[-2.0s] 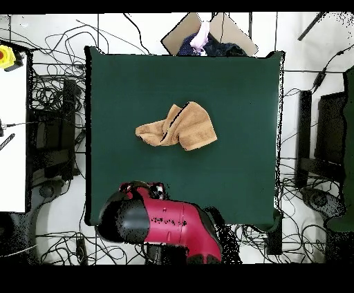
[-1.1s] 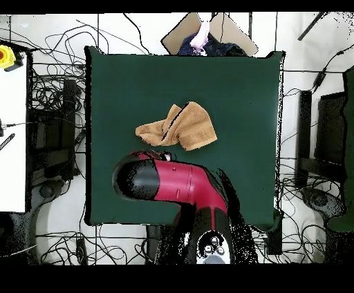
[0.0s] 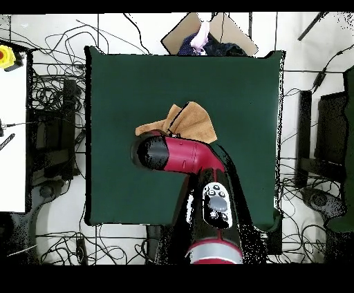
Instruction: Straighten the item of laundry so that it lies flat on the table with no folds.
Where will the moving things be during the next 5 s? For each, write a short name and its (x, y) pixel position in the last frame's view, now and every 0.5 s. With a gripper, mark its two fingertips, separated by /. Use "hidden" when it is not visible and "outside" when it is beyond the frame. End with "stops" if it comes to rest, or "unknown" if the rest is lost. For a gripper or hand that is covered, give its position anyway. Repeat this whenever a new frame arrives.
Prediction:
tan towel: (180, 128) (180, 128) (180, 128) (180, 128) (180, 128) (180, 128) (179, 128) (179, 129) (176, 131) (175, 132) (177, 134)
gripper: (159, 136)/(169, 136) (162, 133)/(172, 133) (163, 133)/(173, 133) (164, 132)/(174, 132) (164, 132)/(174, 132) (164, 132)/(174, 132) (169, 132)/(169, 132) (171, 135)/(171, 135) (170, 138)/(170, 138) (170, 139)/(170, 139) (175, 140)/(175, 140)

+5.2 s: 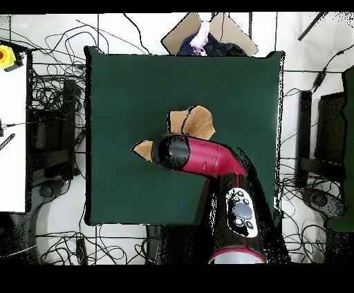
tan towel: (179, 136) (187, 141) (196, 146) (210, 151) (216, 157) (211, 163) (217, 167) (232, 170) (245, 169) (246, 166) (227, 167)
gripper: (177, 142)/(177, 142) (187, 150)/(187, 150) (194, 154)/(194, 154) (212, 160)/(212, 160) (217, 168)/(217, 168) (212, 172)/(212, 172) (213, 177)/(213, 177) (232, 181)/(232, 181) (246, 179)/(246, 179) (244, 177)/(244, 177) (237, 179)/(237, 179)

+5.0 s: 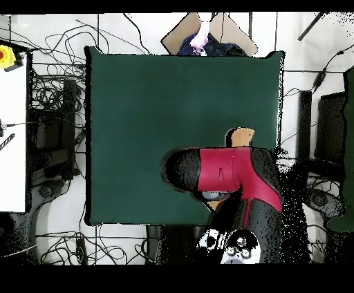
tan towel: (230, 167) (216, 171) (221, 173) (222, 173) (218, 173) (210, 174) (209, 174) (208, 174) (201, 174) (192, 175) (191, 175)
gripper: (237, 179)/(237, 179) (240, 182)/(240, 182) (240, 186)/(240, 186) (231, 186)/(231, 186) (216, 190)/(216, 190) (207, 192)/(209, 192) (203, 187)/(213, 189) (201, 190)/(212, 193) (194, 195)/(204, 199) (179, 194)/(189, 199) (173, 187)/(184, 191)

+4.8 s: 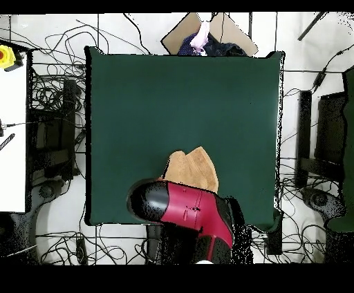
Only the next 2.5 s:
gripper: (175, 190)/(185, 195) (174, 180)/(184, 184) (175, 166)/(185, 170) (181, 155)/(191, 160) (188, 155)/(197, 161) (188, 153)/(197, 160)

